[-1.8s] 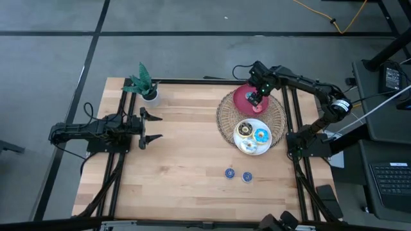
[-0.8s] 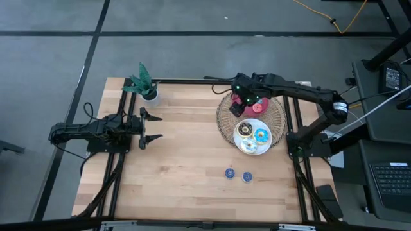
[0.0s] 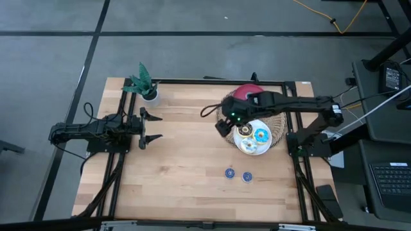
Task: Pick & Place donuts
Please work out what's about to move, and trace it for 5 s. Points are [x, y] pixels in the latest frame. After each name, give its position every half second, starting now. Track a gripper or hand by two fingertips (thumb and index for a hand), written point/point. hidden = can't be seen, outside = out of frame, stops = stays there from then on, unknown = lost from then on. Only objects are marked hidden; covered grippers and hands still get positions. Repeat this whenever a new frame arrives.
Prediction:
robot's right gripper: [218, 128]/[229, 119] [217, 151]/[225, 139] [231, 170]/[240, 159] [241, 176]/[249, 165] [247, 178]/[254, 167] [247, 179]/[253, 168] [247, 177]/[254, 166] [246, 177]/[251, 169] [248, 176]/[250, 172] [251, 175]/[252, 172] [245, 169]/[246, 166]

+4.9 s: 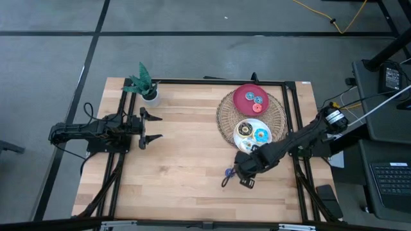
operator's hand: outside outside outside outside outside outside outside outside [276, 220]/[285, 225] [272, 224]/[280, 228] [270, 227]/[277, 230]
robot's right gripper: [246, 171]/[247, 168] [239, 162]/[240, 159] [228, 144]/[230, 142] [228, 129]/[229, 127] [230, 114]/[231, 112] [241, 101]/[242, 98] [246, 96]/[247, 94] [249, 92]/[251, 90] [250, 97]/[251, 96] [249, 105]/[250, 105] [246, 108]/[248, 107]

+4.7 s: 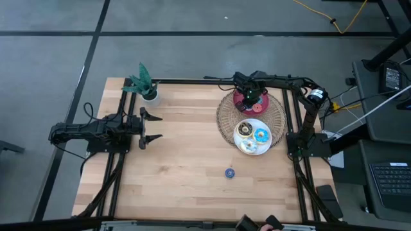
robot's left gripper: [163, 120]/[163, 134] [163, 120]/[163, 134] [163, 120]/[163, 134] [163, 120]/[163, 134] [163, 120]/[163, 134] [163, 120]/[163, 134] [163, 119]/[163, 133] [159, 110]/[162, 119] [157, 104]/[158, 117] [176, 98]/[180, 111] [184, 101]/[190, 109]
robot's right gripper: [249, 106]/[250, 106] [247, 108]/[250, 105] [248, 107]/[253, 103] [249, 107]/[253, 103] [247, 108]/[252, 103] [247, 108]/[251, 103] [247, 108]/[251, 103] [247, 108]/[251, 103] [247, 108]/[251, 103] [247, 108]/[251, 103] [246, 94]/[250, 89]

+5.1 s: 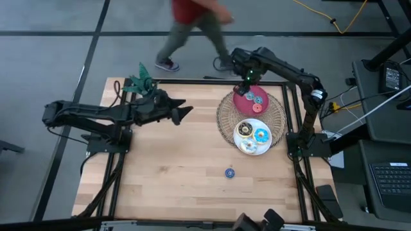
robot's left gripper: [186, 100]/[192, 106] [198, 98]/[202, 96] [213, 94]/[217, 93] [223, 96]/[228, 94] [223, 95]/[228, 92] [224, 94]/[227, 93] [225, 93]/[226, 92] [226, 93]/[226, 93] [225, 92]/[225, 92] [226, 91]/[226, 91] [226, 88]/[226, 88]
robot's right gripper: [245, 91]/[250, 86] [234, 88]/[239, 83] [232, 92]/[236, 86] [230, 94]/[235, 88] [230, 94]/[235, 88] [229, 93]/[233, 87] [228, 92]/[232, 87] [232, 94]/[236, 88] [230, 89]/[235, 82] [236, 80]/[243, 73] [231, 76]/[235, 71]

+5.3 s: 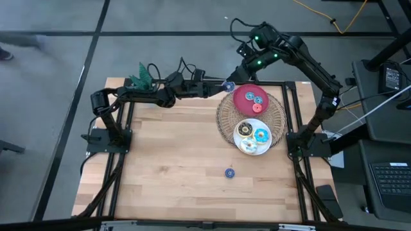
dark blue toy donut: [229, 86] [228, 85] [227, 84] [228, 83] [235, 82] [244, 74] [242, 83] [244, 92] [246, 99] [247, 105] [248, 107]
robot's left gripper: [226, 87]/[226, 87] [226, 85]/[226, 85] [226, 85]/[226, 85] [222, 84]/[221, 85] [206, 87]/[208, 90] [193, 83]/[196, 87] [181, 93]/[185, 97] [176, 105]/[179, 109] [177, 108]/[179, 112] stops
robot's right gripper: [227, 80]/[231, 75] [228, 85]/[232, 81] [229, 84]/[231, 82] [230, 83]/[230, 83] [236, 84]/[236, 84] [247, 69]/[247, 69] [243, 81]/[243, 81] [247, 95]/[248, 95] [250, 100]/[250, 100] [249, 103]/[249, 103] [248, 106]/[249, 106]

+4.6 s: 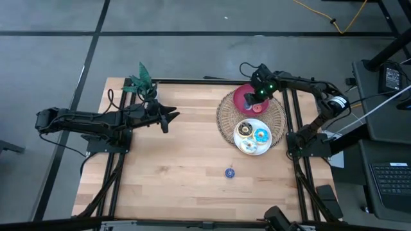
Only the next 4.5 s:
robot's left gripper: [177, 108]/[179, 112] [178, 110]/[180, 114] [178, 110]/[180, 114] [178, 111]/[180, 114] [178, 111]/[180, 114] [175, 123]/[176, 126] [171, 120]/[173, 126] [167, 123]/[169, 128] [165, 121]/[167, 126] [162, 119]/[165, 124]
robot's right gripper: [249, 104]/[249, 104] [248, 106]/[250, 106] [245, 101]/[250, 100] [248, 101]/[252, 100] [249, 90]/[253, 88] [241, 85]/[246, 83] [238, 91]/[243, 89] [235, 96]/[239, 94] [233, 100]/[238, 98] [236, 94]/[242, 92]

